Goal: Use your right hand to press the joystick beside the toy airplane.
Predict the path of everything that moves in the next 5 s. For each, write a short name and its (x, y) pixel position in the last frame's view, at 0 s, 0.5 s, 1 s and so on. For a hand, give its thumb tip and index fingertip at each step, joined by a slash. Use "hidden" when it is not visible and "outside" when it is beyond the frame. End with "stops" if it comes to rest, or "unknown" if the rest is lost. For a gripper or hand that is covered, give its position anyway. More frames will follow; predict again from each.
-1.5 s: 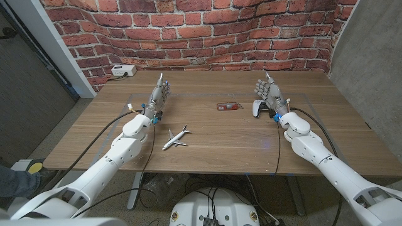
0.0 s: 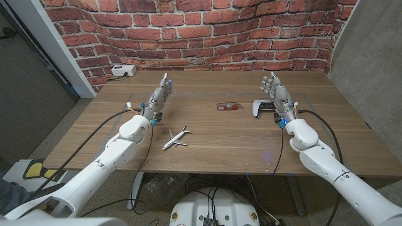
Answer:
right robot hand: (272, 73)/(264, 77) (275, 72)/(267, 76) (278, 72)/(271, 76) (279, 73)/(274, 76) (278, 75)/(278, 76) (277, 77)/(281, 77) (273, 81)/(281, 77) (268, 84)/(279, 77) (265, 87)/(277, 79) (263, 90)/(275, 83) (262, 94)/(274, 87)

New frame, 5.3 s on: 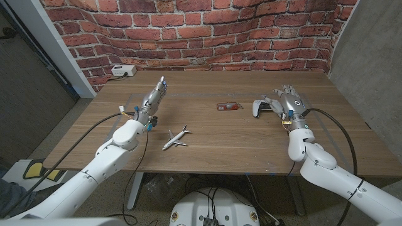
right robot hand: (262, 96)/(273, 90) (261, 98)/(273, 92) (261, 101)/(273, 95) (261, 103)/(273, 97) (261, 105)/(273, 100) stops

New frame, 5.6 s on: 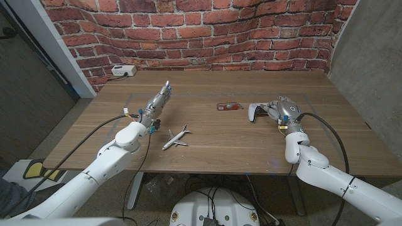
right robot hand: (260, 105)/(270, 102) (260, 106)/(271, 103) (260, 106)/(271, 103) (261, 106)/(271, 103) (261, 106)/(271, 104) (262, 105)/(271, 103) (262, 103)/(270, 102) (263, 102)/(268, 100) (263, 99)/(270, 93) (261, 93)/(268, 87) (259, 87)/(265, 82)

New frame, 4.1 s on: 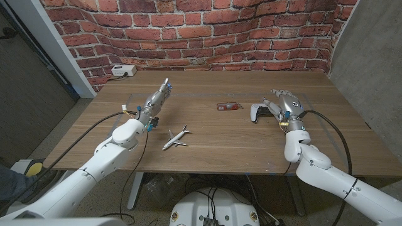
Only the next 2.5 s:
right robot hand: (263, 99)/(271, 91) (260, 92)/(267, 86) (258, 85)/(264, 81) (258, 81)/(261, 79) (258, 77)/(258, 78) (259, 75)/(257, 77)

